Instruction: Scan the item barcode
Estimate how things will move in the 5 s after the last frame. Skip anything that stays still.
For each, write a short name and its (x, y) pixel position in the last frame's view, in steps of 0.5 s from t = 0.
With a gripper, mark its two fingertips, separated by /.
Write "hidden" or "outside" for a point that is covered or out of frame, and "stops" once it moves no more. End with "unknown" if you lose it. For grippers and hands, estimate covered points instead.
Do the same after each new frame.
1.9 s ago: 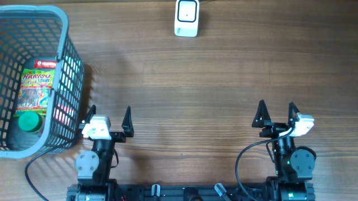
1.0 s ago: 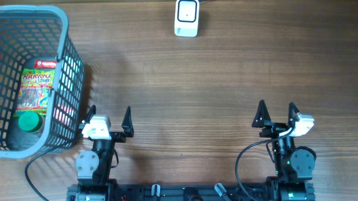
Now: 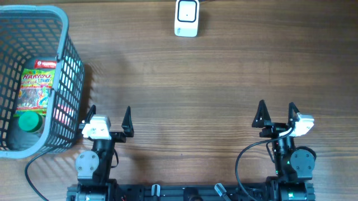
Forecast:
green-lidded jar: (31, 122) (31, 122) (31, 122) hidden hidden (31, 122) (31, 122) (31, 122) (31, 122) (29, 110) (91, 88)
robot's left gripper: (97, 105)/(127, 107) (101, 100)/(133, 107) (92, 69)/(127, 75) (12, 78)/(42, 50) (7, 107)/(20, 73) (23, 133)/(20, 103) (30, 139)/(27, 113) (37, 139)/(35, 114) (39, 135)/(38, 121) (29, 119)/(28, 102) (28, 67)/(26, 44)

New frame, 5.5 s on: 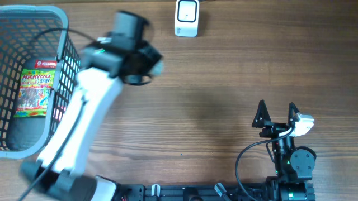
green-lidded jar: (153, 67) (167, 79) (181, 91) (187, 95) stops
small pink and white packet: (63, 114) (63, 114) (63, 114) (63, 114) (63, 114) (63, 114) (63, 114) (44, 106) (61, 90) (139, 84) hidden
robot's left gripper: (143, 69)/(156, 55) (181, 96)/(191, 84) (181, 102)/(192, 91) (159, 59)/(187, 40) (13, 71)/(23, 34) (29, 118)/(36, 89) (55, 128)/(63, 103) (58, 126)/(61, 116) (17, 84)/(18, 67) (131, 81)/(142, 70) (147, 95)/(158, 88)

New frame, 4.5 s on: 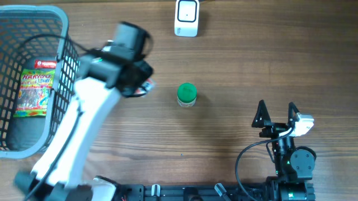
Haribo candy bag: (35, 93) (35, 93) (35, 93) (35, 93) (35, 93) (35, 93) (35, 93) (35, 93) (35, 93) (35, 91) (21, 72)
robot's left gripper: (135, 82)/(146, 72) (147, 96)/(158, 87) (139, 101)/(160, 84) (103, 85)/(125, 59) (48, 94)/(61, 59) (10, 89)/(11, 52) (31, 112)/(34, 85) (24, 92)/(41, 71) (35, 97)/(61, 86) (24, 107)/(50, 95) (33, 97)/(33, 97)

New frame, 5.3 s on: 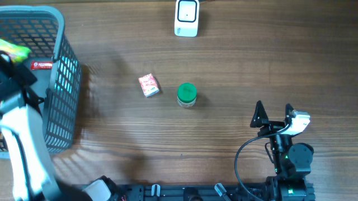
Haribo candy bag: (9, 58) (130, 25) (175, 61) (220, 98) (229, 106) stops
teal wipes pack: (65, 75) hidden hidden (65, 75) (65, 75) (65, 75) (65, 75) (65, 76) (65, 78) (56, 74) (76, 78)
robot's left gripper: (6, 73)/(6, 73) (129, 42)/(129, 42) (224, 96)/(224, 96) (221, 91)/(239, 100) (138, 62)/(174, 63) outside/(5, 63) (44, 89)/(49, 64) (60, 92)/(65, 68) (64, 81)/(66, 75) (42, 76)/(42, 76) (72, 86)/(72, 86)

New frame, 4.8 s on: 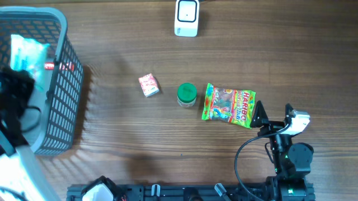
teal wipes pack: (28, 59) (148, 107) (164, 127) stops
red Nescafe sachet: (53, 66) (53, 66) (53, 66) hidden (53, 66) (53, 66) (53, 66) (53, 64) (53, 64) (56, 59) (58, 59)
grey plastic basket: (37, 83) (37, 83) (37, 83) (37, 83) (37, 83) (37, 83) (37, 82) (36, 80) (36, 80) (38, 73) (42, 70)
robot's left gripper: (25, 74)/(25, 74) (137, 109)/(137, 109) (145, 133)/(167, 127) (114, 63)/(145, 51) outside/(10, 41) (28, 68)/(47, 52) (39, 74)/(61, 60) (46, 71)/(57, 63) (52, 73)/(52, 73) (51, 59)/(51, 59) (56, 55)/(56, 55)

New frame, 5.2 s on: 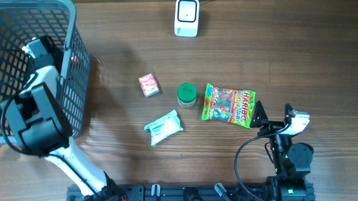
red Nescafe sachet: (59, 59) (61, 70) (62, 77) (62, 77) (61, 80) (61, 88) (64, 94) (64, 97) (63, 97) (64, 99) (65, 100)
robot's left gripper: (58, 62)/(58, 62) (31, 73)/(38, 60) (47, 96)/(50, 70) (49, 93)/(57, 69) (48, 92)/(65, 74) (59, 91)/(59, 90) (31, 67)/(31, 67) outside/(13, 53) (40, 97)/(59, 76) (60, 98)/(72, 87) (67, 105)/(67, 105)

